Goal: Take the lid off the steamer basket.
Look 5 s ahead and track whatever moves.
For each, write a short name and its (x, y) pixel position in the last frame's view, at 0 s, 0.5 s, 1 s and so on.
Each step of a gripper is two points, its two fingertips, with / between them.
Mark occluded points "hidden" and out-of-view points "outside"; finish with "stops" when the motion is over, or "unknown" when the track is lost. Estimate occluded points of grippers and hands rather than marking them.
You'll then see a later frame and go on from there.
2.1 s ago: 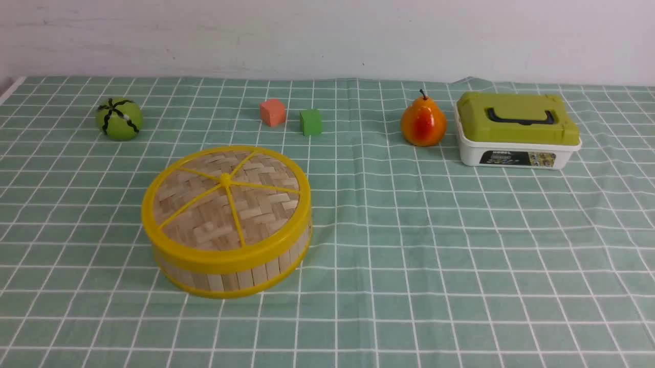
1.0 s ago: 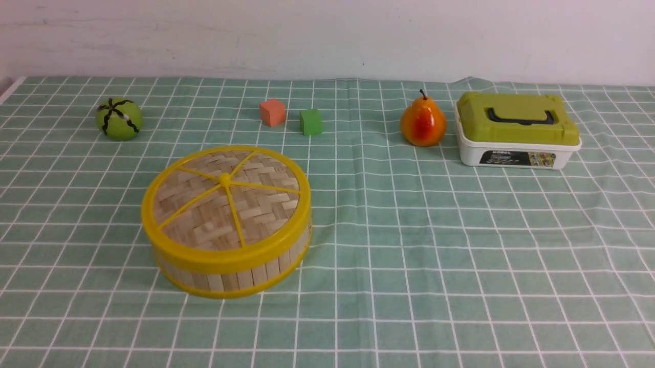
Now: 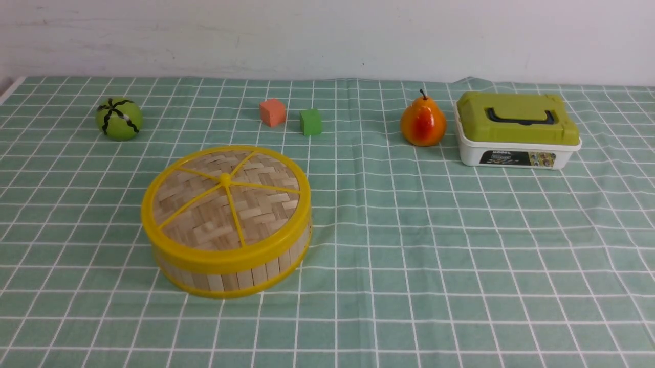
robot's left gripper: outside outside outside outside (74, 347)/(74, 347) (135, 275)/(135, 275) (175, 196)/(204, 185) (197, 172)/(226, 172) (209, 176)/(236, 178) (212, 181)/(239, 184) (219, 182)/(233, 184)

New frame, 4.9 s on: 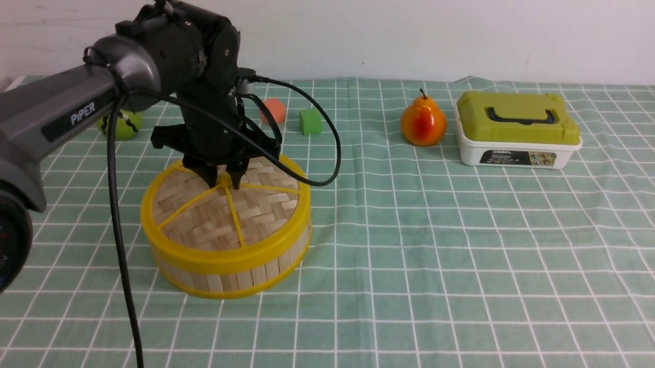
woven steamer lid with yellow rim: (226, 205) (221, 201) (195, 139) (57, 220) (28, 279) (76, 283) (92, 279) stops
bamboo steamer basket: (228, 226) (225, 227) (221, 227) (221, 227) (221, 227) (242, 220) (255, 216) stops
brown cylindrical bun: hidden hidden (187, 223) (187, 223) (187, 223) (209, 217) (222, 213) stops
brown cylindrical bun: hidden hidden (260, 225) (260, 225) (260, 225) (280, 219) (293, 215) stops
brown bun with yellow filling: hidden hidden (252, 187) (252, 187) (252, 187) (270, 182) (281, 179) stops
robot's left gripper: (215, 183)/(237, 186) (215, 179)/(225, 180) (187, 107)/(198, 108) outside outside/(12, 250) (54, 267)/(65, 263) (83, 255)/(93, 251) (53, 238)/(101, 222) outside (26, 295)/(26, 295) (95, 282)/(95, 282)

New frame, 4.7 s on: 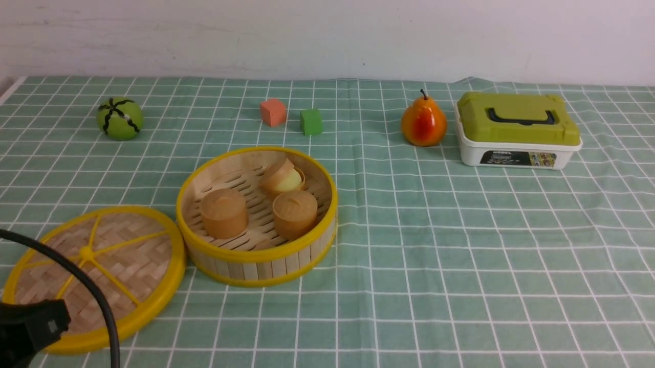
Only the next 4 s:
robot's left gripper: (58, 318)/(58, 318) (119, 262)/(119, 262) (126, 243)/(126, 243) (87, 263)/(87, 263) (2, 367)/(3, 366) outside stops

